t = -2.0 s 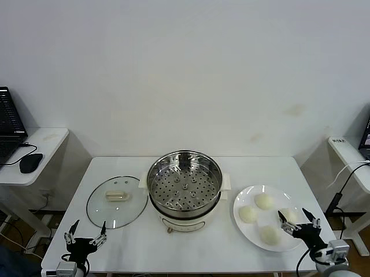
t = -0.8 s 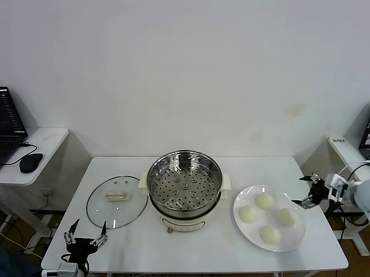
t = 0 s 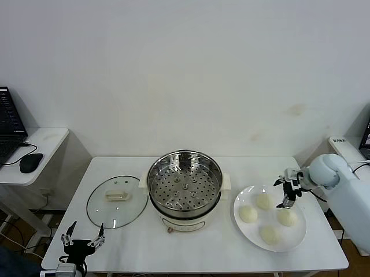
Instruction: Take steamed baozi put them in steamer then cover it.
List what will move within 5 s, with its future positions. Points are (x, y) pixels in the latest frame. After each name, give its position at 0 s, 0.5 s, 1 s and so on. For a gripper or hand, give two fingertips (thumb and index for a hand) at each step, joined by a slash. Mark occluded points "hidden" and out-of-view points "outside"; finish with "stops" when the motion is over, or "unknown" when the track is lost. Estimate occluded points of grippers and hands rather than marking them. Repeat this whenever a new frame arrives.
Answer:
white baozi: (264, 201) (264, 201) (264, 201) (257, 187) (249, 173) (217, 147) (192, 141) (181, 151) (177, 160) (181, 166) (184, 168)
robot's left gripper: (76, 221)/(102, 223) (77, 224)/(103, 226) (77, 224)/(103, 226) (77, 225)/(103, 226) (74, 224)/(101, 225) (73, 223)/(100, 224) (69, 226)/(96, 227) (68, 229)/(95, 229) (69, 229)/(96, 229) stops
robot's right gripper: (273, 187)/(275, 207) (266, 192)/(269, 212) (265, 194)/(267, 211) (265, 191)/(266, 205) (244, 160)/(245, 173) (209, 134)/(212, 148) (183, 136)/(194, 148) (174, 149)/(188, 156) (171, 161)/(186, 165) (176, 166)/(190, 170) (174, 161)/(193, 170)

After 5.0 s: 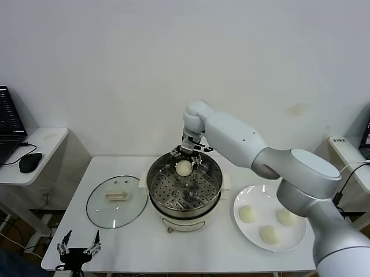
white baozi: (248, 214) (248, 214) (248, 214) (248, 214) (248, 214) (248, 214) (248, 214) (248, 214) (248, 214) (254, 201) (250, 171)
robot's left gripper: (71, 230)/(98, 230) (73, 230)/(100, 230) (76, 228)/(103, 229) (74, 229)/(101, 230) (74, 229)/(101, 231) (75, 232)/(101, 233) (75, 233)/(101, 235) (76, 235)/(102, 236) (76, 236)/(102, 237) (78, 234)/(104, 236) (78, 231)/(104, 233)
robot's right gripper: (174, 161)/(193, 170) (182, 141)/(196, 158) (224, 131)/(230, 151) (251, 151)/(254, 171) (256, 177)/(259, 197) (254, 195)/(256, 215) (251, 202)/(253, 222) (250, 205)/(252, 225) (251, 209)/(252, 223) (256, 201)/(257, 214) (253, 161)/(253, 174)

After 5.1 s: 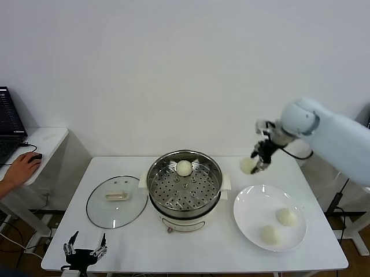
white baozi: (249, 166) (209, 156) (176, 170) (167, 181) (166, 183) stops
robot's right gripper: (249, 156)/(249, 170) (206, 150)/(208, 164) (175, 165)/(178, 178) (170, 176)/(172, 189) (167, 174)/(170, 191) (184, 156)/(188, 176) (231, 153)/(237, 174) (261, 193)/(269, 215) (269, 215)/(277, 238) (271, 224)/(279, 246) (271, 225)/(278, 247)

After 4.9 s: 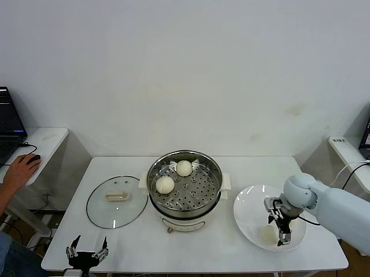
white baozi: (270, 235) (271, 233) (271, 216) (239, 173) (200, 162) (189, 176) (185, 191) (185, 201) (184, 199) stops
human hand: (15, 160)/(28, 155) (15, 160)/(28, 155) (15, 160)/(28, 155) (15, 160)/(28, 155) (15, 160)/(28, 155) (15, 160)/(28, 154) (13, 158)/(26, 151) (2, 152)/(6, 147) outside outside outside
robot's left gripper: (80, 235)/(106, 236) (79, 235)/(105, 236) (80, 233)/(106, 234) (76, 228)/(103, 229) (74, 225)/(101, 225) (74, 225)/(101, 225) (75, 226)/(102, 227) (74, 227)/(101, 227) (75, 227)/(102, 228) (76, 227)/(103, 228) (78, 223)/(105, 224)
robot's right gripper: (271, 225)/(278, 247) (272, 229)/(277, 244) (274, 212)/(278, 225) (242, 164)/(246, 177) (197, 155)/(205, 167) (186, 173)/(198, 182) (178, 189)/(193, 194) (179, 201)/(194, 203) (178, 197)/(194, 199) (174, 187)/(197, 195) (203, 148)/(216, 169)

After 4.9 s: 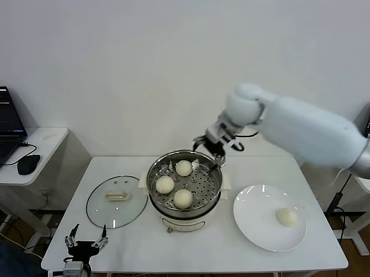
white baozi: (287, 217) (287, 217) (287, 217) (287, 217) (287, 217) (287, 217) (286, 214) (280, 198) (254, 176) (218, 163) (200, 170)
robot's left gripper: (78, 224)/(104, 225) (81, 225)/(106, 226) (81, 227)/(106, 228) (80, 230)/(105, 230) (80, 232)/(105, 232) (81, 233)/(106, 234) (82, 232)/(107, 233) (82, 230)/(107, 231) (78, 226)/(104, 227) (75, 222)/(101, 223) (75, 220)/(101, 221)
robot's right gripper: (194, 154)/(210, 172) (247, 153)/(252, 174) (279, 186)/(282, 206) (287, 202)/(291, 221) (288, 206)/(292, 225) (289, 208)/(293, 226) (290, 211)/(293, 224) (292, 201)/(294, 214) (260, 168)/(261, 182) (224, 156)/(227, 169) (203, 163)/(206, 176)

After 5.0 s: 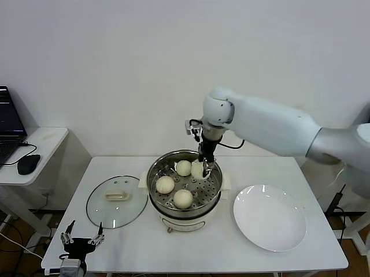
white baozi: (200, 170) (200, 178) stops
robot's left gripper: (75, 220)/(101, 221) (75, 221)/(101, 223) (75, 221)/(102, 223) (74, 217)/(101, 218) (75, 210)/(102, 211) (75, 200)/(101, 204) (90, 192)/(104, 205) (107, 192)/(111, 207) (110, 183)/(112, 197) (111, 179)/(113, 193) (111, 173)/(116, 186)
robot's right gripper: (203, 163)/(206, 176) (202, 172)/(205, 184) (202, 168)/(206, 186) (203, 133)/(201, 153) (231, 105)/(216, 121) (266, 127)/(245, 134) (290, 171)/(269, 171) (299, 188)/(277, 187) (302, 196)/(279, 195) (303, 200)/(281, 198) (303, 202)/(281, 201)

